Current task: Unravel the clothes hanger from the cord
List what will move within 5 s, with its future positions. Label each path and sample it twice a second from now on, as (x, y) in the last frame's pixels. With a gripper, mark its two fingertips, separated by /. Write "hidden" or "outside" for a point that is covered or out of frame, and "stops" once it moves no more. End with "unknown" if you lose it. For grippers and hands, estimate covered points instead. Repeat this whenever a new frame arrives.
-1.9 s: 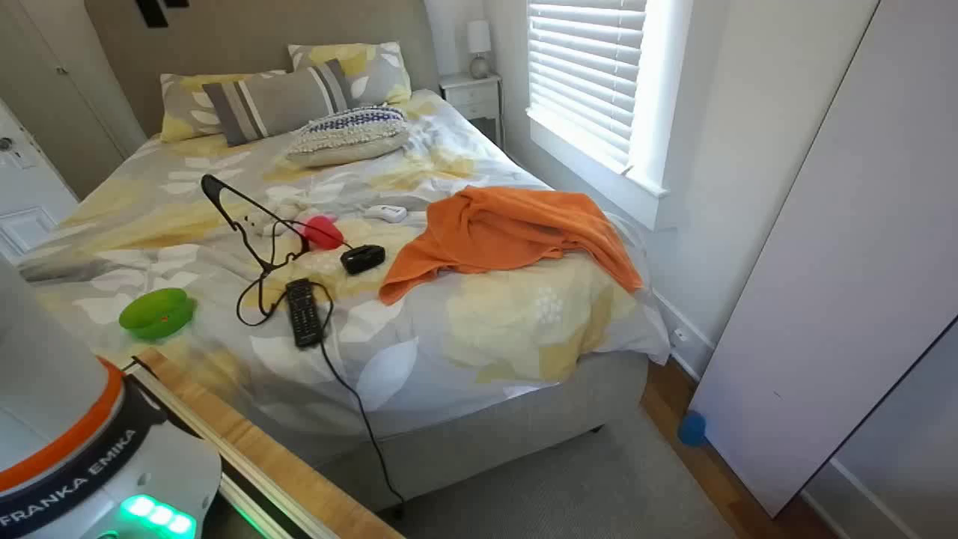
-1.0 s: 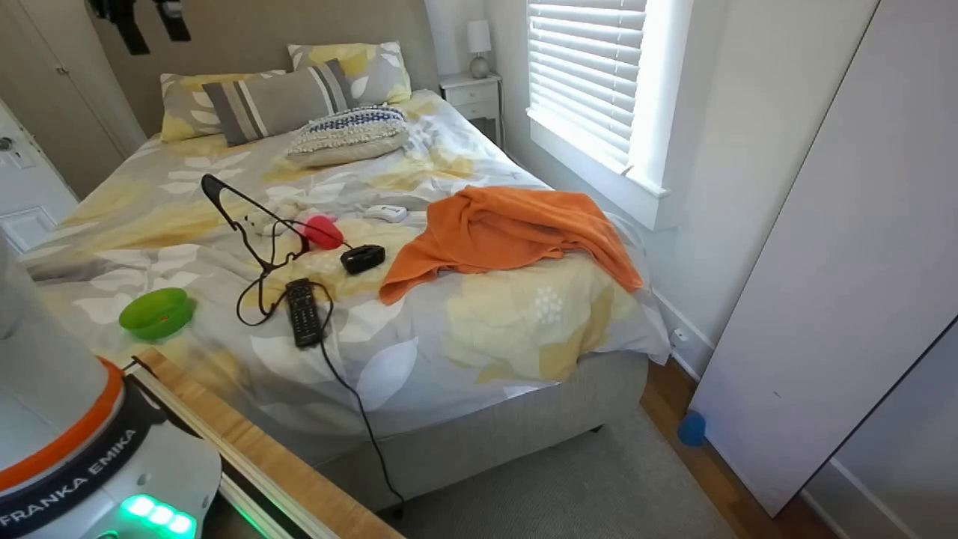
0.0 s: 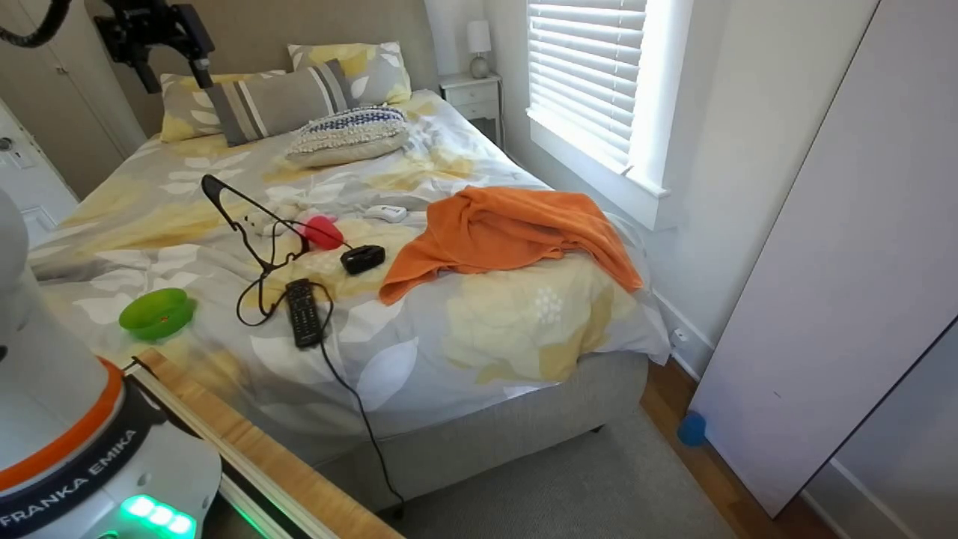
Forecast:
black clothes hanger: (259, 238) (259, 238) (259, 238) (259, 238) (259, 238) (257, 234) (249, 220) (230, 211) (199, 210) (177, 212) (160, 214)
black adapter with long cord: (362, 259) (362, 259) (362, 259) (362, 259) (362, 259) (361, 259) (355, 257) (347, 255) stops
gripper: (209, 88)/(161, 93) (228, 113)/(179, 116) (244, 150)/(195, 151) (247, 175)/(196, 174) (242, 192)/(203, 191) (228, 193)/(219, 193) (223, 172)/(219, 172) (199, 158)/(194, 157) (170, 152)/(165, 151) (147, 149)/(143, 147) (137, 149)/(133, 147)

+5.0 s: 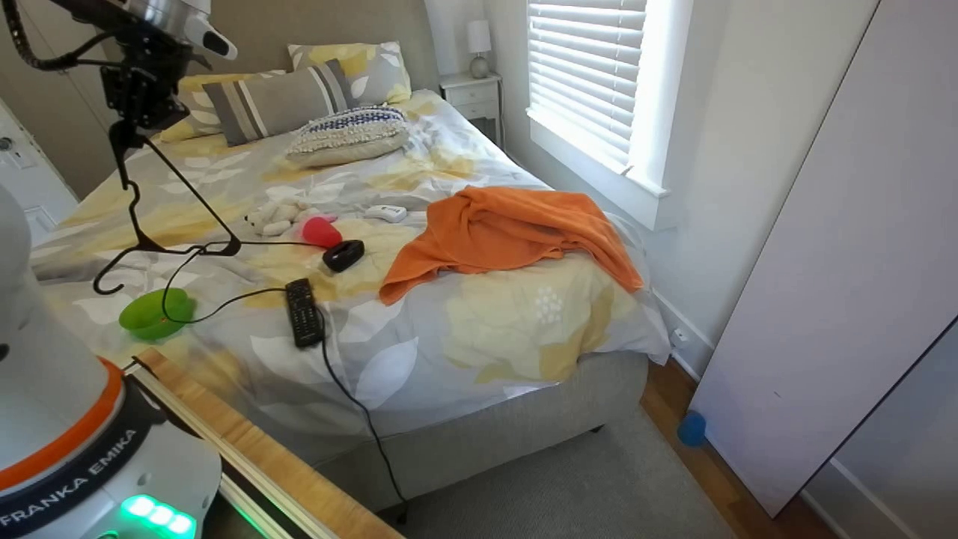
black clothes hanger: (160, 214) (201, 220) (232, 180) (291, 131) (343, 116) (378, 82) (387, 95) (397, 108) (403, 123) (398, 146) (389, 183)
gripper: (137, 149)/(133, 147) (169, 156)/(165, 155) (193, 123)/(189, 122) (246, 88)/(243, 87) (282, 89)/(279, 91) (322, 58)/(321, 61) (342, 81)/(342, 84) (344, 83)/(343, 86) (345, 121)/(344, 124) (348, 145)/(348, 148) (349, 168)/(348, 172)

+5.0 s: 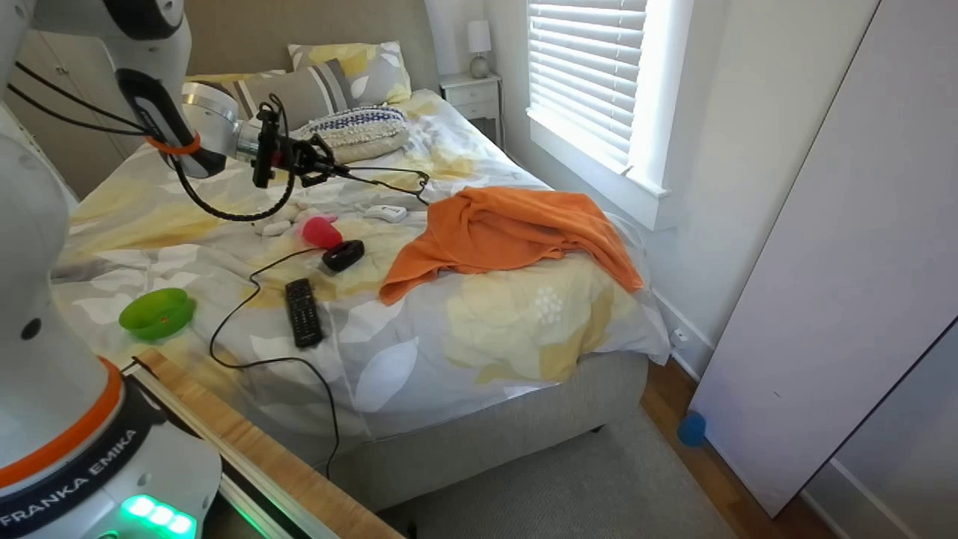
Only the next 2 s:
black clothes hanger: (389, 183) (392, 199) (395, 213) stops
gripper: (349, 168)/(348, 172) (349, 152)/(339, 173) (338, 130)/(313, 156) (329, 155)/(292, 165) (317, 152)/(277, 157)

